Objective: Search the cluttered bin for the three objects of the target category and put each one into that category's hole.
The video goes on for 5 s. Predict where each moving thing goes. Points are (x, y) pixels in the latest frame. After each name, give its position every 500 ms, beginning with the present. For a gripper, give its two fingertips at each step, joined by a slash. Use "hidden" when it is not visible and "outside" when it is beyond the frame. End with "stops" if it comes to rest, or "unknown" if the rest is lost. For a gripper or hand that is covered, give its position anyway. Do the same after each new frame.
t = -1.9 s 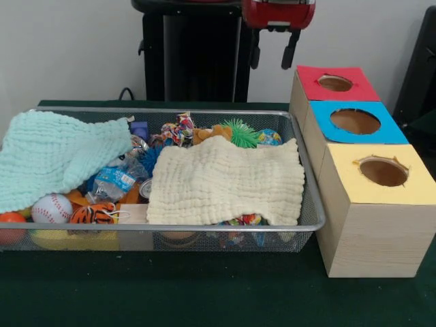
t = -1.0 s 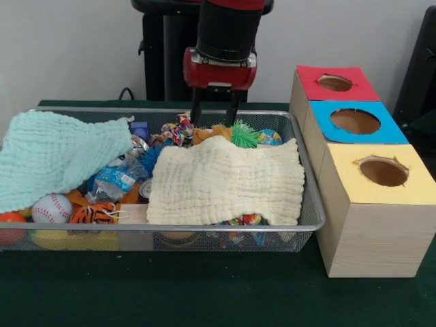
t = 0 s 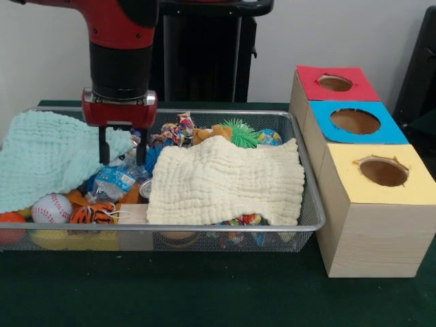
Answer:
orange striped tiger plush toy: (94, 218) (94, 218) (94, 218) (94, 219) (93, 220) (91, 221) (91, 221) (93, 220) (94, 216) (114, 182) (163, 134)
gripper: (135, 162)/(108, 162) (110, 181)/(83, 182) (113, 197)/(85, 199) (120, 206)/(93, 209) (112, 210)/(85, 213) (108, 215)/(80, 218) (108, 222)/(80, 225) (101, 227)/(100, 227) (103, 225)/(103, 225) (126, 186)/(125, 186) (164, 142)/(163, 142)

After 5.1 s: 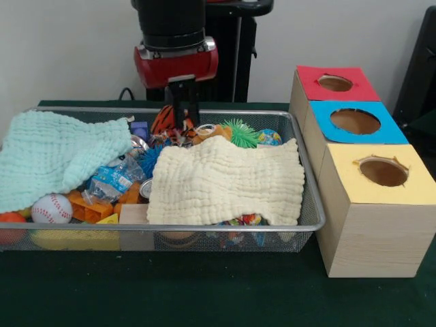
orange striped tiger plush toy: (173, 124) (236, 95) (288, 67) (326, 69) (335, 51) (334, 43) (338, 53) (335, 66) (335, 71) stops
gripper: (180, 130)/(180, 130) (261, 85)/(261, 85) (297, 64)/(296, 64) (334, 68)/(333, 69) (346, 47)/(346, 47) (346, 37)/(345, 37) (350, 48)/(350, 49) (347, 63)/(347, 63) (345, 67)/(345, 67) stops

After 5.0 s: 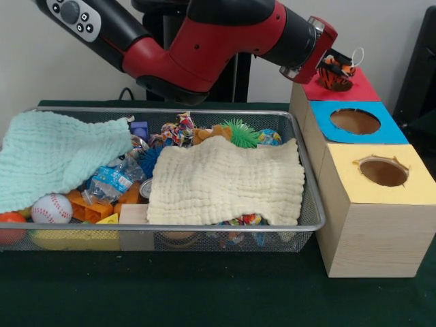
gripper: (346, 69)/(346, 70) (344, 72)/(344, 72) (350, 63)/(338, 83) (349, 65)/(337, 84) (346, 68)/(334, 87) (345, 68)/(333, 87) (345, 70)/(333, 88) (346, 76)/(336, 91) (341, 77)/(331, 90) (337, 76)/(327, 88) (337, 77)/(326, 88)

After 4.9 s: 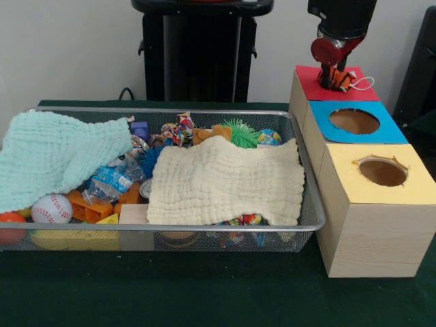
gripper: (336, 77)/(326, 88) (337, 78)/(325, 88) (338, 78)/(326, 87) (340, 74)/(327, 82) (339, 69)/(325, 76) (333, 62)/(317, 67) (328, 61)/(311, 65) (323, 63)/(305, 67) (317, 65)/(299, 68) (323, 75)/(306, 79) (339, 78)/(322, 82)

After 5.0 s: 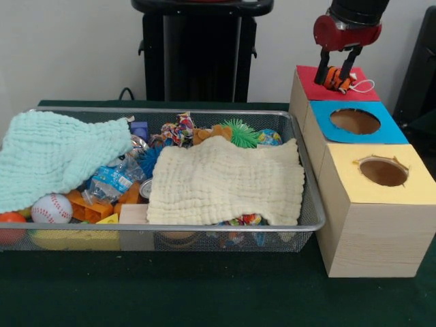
gripper: (334, 78)/(318, 82) (345, 77)/(328, 81) (343, 75)/(343, 75) (334, 68)/(334, 68) (334, 72)/(334, 72) (340, 85)/(340, 85) (335, 92)/(335, 92) (330, 97)/(330, 97) (331, 96)/(331, 96) (335, 91)/(335, 91) (329, 75)/(329, 75)

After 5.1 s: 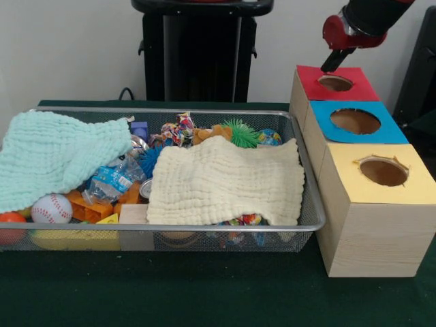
gripper: (325, 69)/(325, 69) (317, 64)/(317, 64) (267, 66)/(267, 66) (173, 101)/(173, 101) (172, 124)/(172, 124) (221, 134)/(221, 134) (246, 125)/(239, 127) (257, 114)/(234, 121) (246, 115)/(225, 123) (236, 119)/(216, 126) (236, 122)/(217, 129)

